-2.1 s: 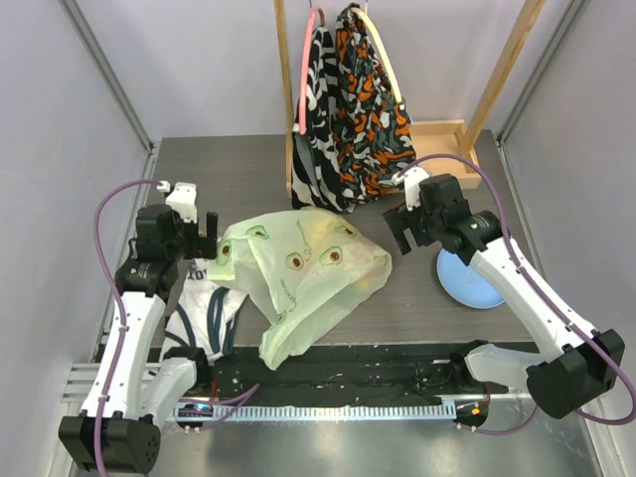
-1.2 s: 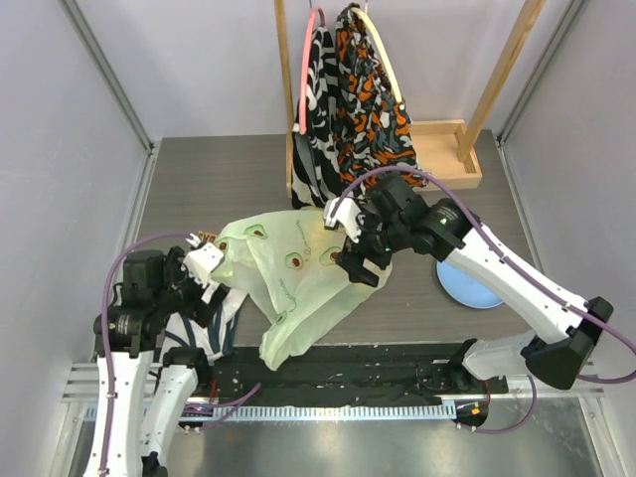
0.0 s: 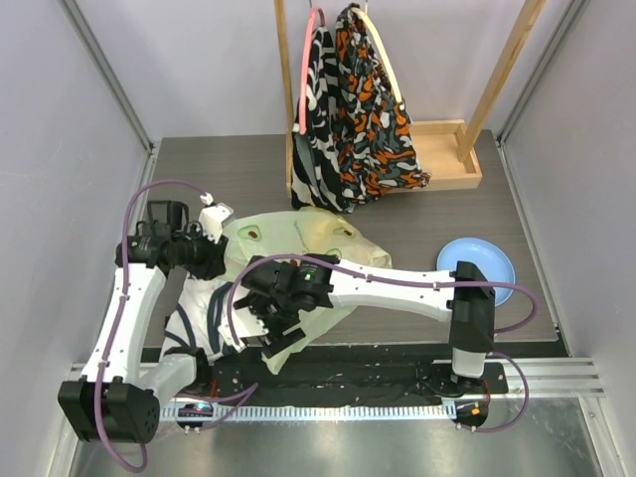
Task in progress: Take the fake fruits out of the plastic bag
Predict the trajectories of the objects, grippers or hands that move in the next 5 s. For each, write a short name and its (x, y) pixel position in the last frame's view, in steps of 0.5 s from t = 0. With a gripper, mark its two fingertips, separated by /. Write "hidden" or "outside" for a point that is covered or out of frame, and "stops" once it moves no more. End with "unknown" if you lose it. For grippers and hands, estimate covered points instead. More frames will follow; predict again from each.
pale green plastic bag: (301, 274) (302, 271) (296, 252) (272, 199) (304, 246) (315, 246) (312, 245) (309, 246) (302, 246) (291, 240) (299, 236)
single yellow banana: hidden hidden hidden hidden (299, 252) (295, 249) (296, 254) (297, 255) (296, 255) (295, 250) (300, 233)
yellow banana bunch: hidden hidden hidden hidden (299, 257) (300, 253) (300, 256) hidden (300, 258) (300, 254) (297, 241)
robot's left gripper: (218, 265)/(225, 270) (227, 258)/(228, 259) (226, 231)/(227, 231) (216, 161)/(216, 161) (241, 262)/(242, 262) (246, 234)/(247, 234) (243, 249)/(243, 249) (237, 257)/(238, 257) (237, 258)/(238, 258) (237, 258)/(238, 258) (237, 242)/(237, 242)
robot's right gripper: (280, 342)/(261, 314) (291, 342)/(275, 320) (279, 291)/(279, 291) (324, 147)/(324, 147) (387, 264)/(381, 233) (327, 228)/(330, 197) (319, 270)/(320, 268) (309, 292)/(311, 280) (298, 262)/(307, 246) (297, 251)/(304, 244) (292, 222)/(299, 214)

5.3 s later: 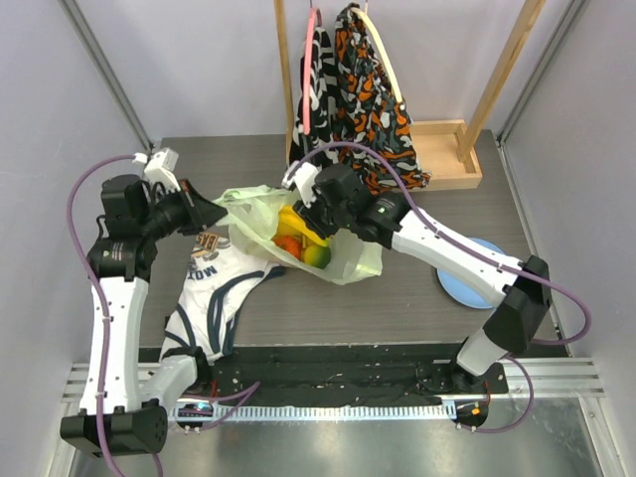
pale green plastic bag: (303, 235) (300, 238) (300, 242) stops
single yellow banana: (303, 225) (313, 191) (321, 145) (376, 121) (437, 218) (465, 255) (472, 255) (477, 256) stops
yellow banana bunch: (295, 235) (297, 236) (300, 239) (302, 241) (302, 241) (302, 242) (301, 242) (301, 242) (304, 245) hidden hidden
small orange pumpkin-shaped fruit: (287, 247) (292, 250) (300, 256) (305, 259) stops
green and yellow round citrus: (317, 255) (322, 260) (329, 268) stops
robot's left gripper: (225, 209)/(225, 209) (211, 197)/(211, 197) (222, 215)/(222, 215) (223, 208)/(224, 208) (225, 207)/(226, 206) (225, 206)/(226, 206) (226, 207)/(227, 207) (227, 206)/(227, 206) (227, 207)/(227, 206) (228, 216)/(228, 216) (225, 219)/(225, 219)
robot's right gripper: (309, 224)/(316, 215) (342, 245)/(348, 234) (312, 209)/(319, 198) (454, 124)/(470, 119) (486, 240)/(497, 234) (502, 279)/(512, 273) (491, 268)/(500, 261) (485, 264)/(505, 249) (451, 201)/(483, 173) (302, 222)/(305, 202) (298, 249)/(303, 241)

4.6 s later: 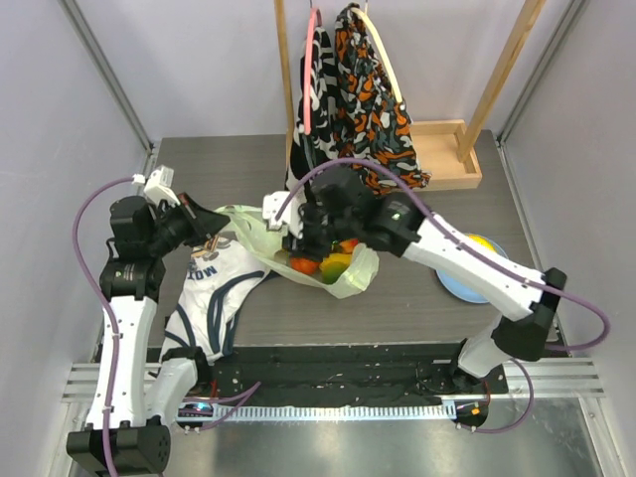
pale green plastic bag: (303, 248) (299, 245) (298, 244) (298, 241) (302, 238) (302, 241) (300, 245) (297, 243) (298, 238) (298, 239) (302, 221)
yellow banana bunch: hidden (303, 244) (303, 243) (302, 242) (301, 241) (298, 244) (304, 250) (301, 248) (300, 243) (301, 244) (296, 221)
green and yellow round citrus: (334, 272) (331, 269) (328, 261) hidden hidden hidden (329, 271) hidden hidden hidden hidden
red apple: (347, 244) hidden hidden (333, 235) (336, 233) (333, 229) hidden hidden hidden hidden (310, 233)
oblong yellow mango: (336, 261) (331, 261) (328, 256) hidden (336, 252) hidden (330, 255) hidden hidden hidden (323, 247)
robot's left gripper: (227, 217)/(227, 216) (225, 222)/(226, 222) (226, 234)/(227, 234) (226, 234)/(227, 234) (226, 216)/(227, 216) (230, 233)/(230, 232) (234, 247)/(234, 246) (233, 247)/(234, 247) (233, 248)/(234, 248) (233, 245)/(233, 244) (233, 228)/(234, 228)
robot's right gripper: (291, 252)/(292, 237) (302, 244)/(310, 234) (312, 248)/(325, 238) (322, 241)/(322, 241) (317, 218)/(317, 218) (321, 289)/(321, 289) (306, 246)/(319, 231) (296, 246)/(307, 223) (311, 241)/(322, 221) (314, 244)/(315, 243) (314, 214)/(315, 212)

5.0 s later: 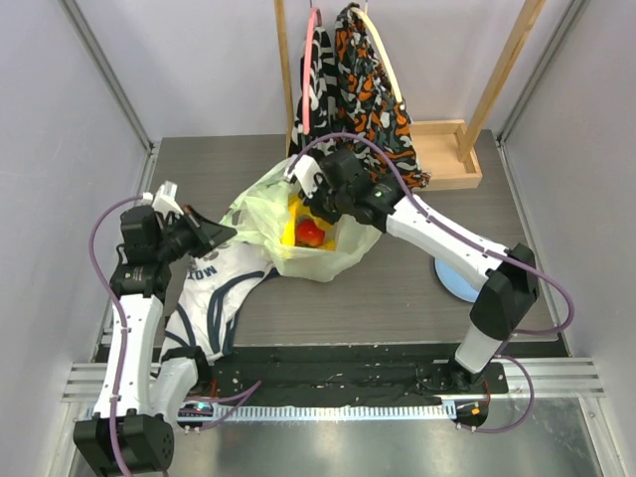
pale green plastic bag: (302, 221) (293, 223) (287, 219) (290, 219) (290, 219) (290, 219) (290, 219) (291, 219) (292, 219) (294, 219) (294, 225)
yellow banana bunch: (296, 221) (293, 227) (279, 227) (357, 150) (428, 244) (458, 267) (467, 269) stops
oblong yellow mango: (323, 246) (320, 253) (312, 257) stops
robot's left gripper: (233, 230)/(234, 230) (220, 188)/(220, 188) (223, 184)/(223, 184) (222, 185)/(222, 185) (222, 186)/(222, 185) (222, 188)/(222, 188) (223, 191)/(223, 191) (224, 192)/(225, 192) (224, 192)/(224, 192) (225, 194)/(225, 194) (234, 226)/(235, 225)
robot's right gripper: (314, 212)/(315, 210) (325, 211)/(326, 209) (297, 199)/(299, 197) (418, 142)/(422, 140) (469, 249)/(472, 248) (487, 278)/(490, 277) (498, 281)/(501, 280) (493, 273)/(496, 272) (483, 277)/(505, 277) (461, 249)/(488, 246) (320, 173)/(327, 164)

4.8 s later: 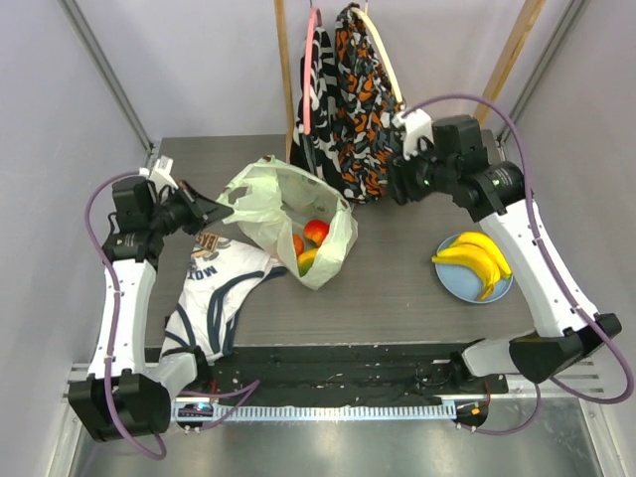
pale green plastic bag: (294, 220) (294, 231) (293, 242) (288, 249) (282, 253) (281, 240) (281, 234) (285, 240) (290, 243) stops
red apple: (316, 233) hidden hidden hidden hidden hidden (296, 225) (299, 222) (305, 219) hidden hidden
oblong yellow mango: (310, 257) hidden hidden hidden (309, 259) (308, 246) (309, 238) hidden hidden (315, 251) hidden
robot's left gripper: (230, 209)/(231, 209) (230, 234)/(230, 234) (227, 251)/(228, 251) (230, 280)/(230, 280) (234, 301)/(234, 301) stops
robot's right gripper: (387, 190)/(402, 180) (289, 229)/(292, 222) (310, 272)/(317, 258) (303, 255)/(314, 228) (309, 249)/(314, 220) (308, 236)/(312, 209) (303, 234)/(305, 213) (314, 241)/(314, 240) (314, 284)/(313, 272) (303, 238)/(305, 226) (319, 254)/(318, 235)

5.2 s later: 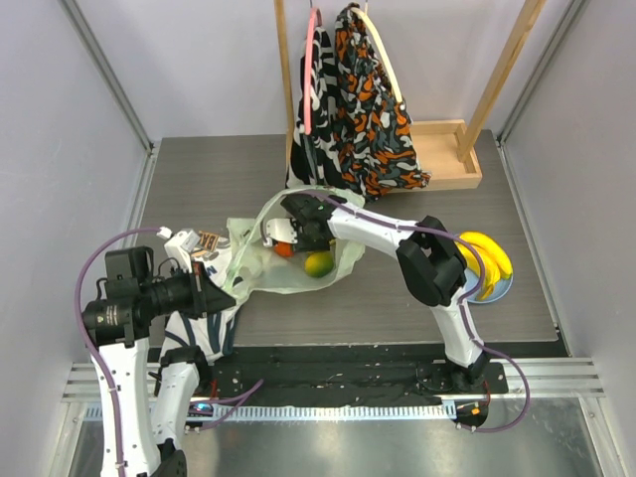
green and yellow round citrus: (319, 264) (311, 259) (304, 256) hidden (300, 255) (305, 260) (313, 266) (320, 272) stops
robot's left gripper: (234, 299)/(235, 299) (235, 295)/(235, 295) (235, 293)/(235, 293) (235, 290)/(236, 290) (235, 289)/(236, 289) (236, 279)/(236, 279) (236, 273)/(236, 273) (235, 268)/(235, 268) (235, 271)/(235, 271) (236, 277)/(236, 277) (235, 290)/(235, 290)
robot's right gripper: (321, 246)/(319, 232) (316, 238)/(316, 238) (317, 261)/(317, 250) (310, 264)/(313, 239) (301, 263)/(303, 242) (296, 251)/(297, 240) (299, 227)/(301, 215) (445, 209)/(448, 205) (369, 194)/(379, 171) (304, 260)/(302, 251) (315, 244)/(312, 225)

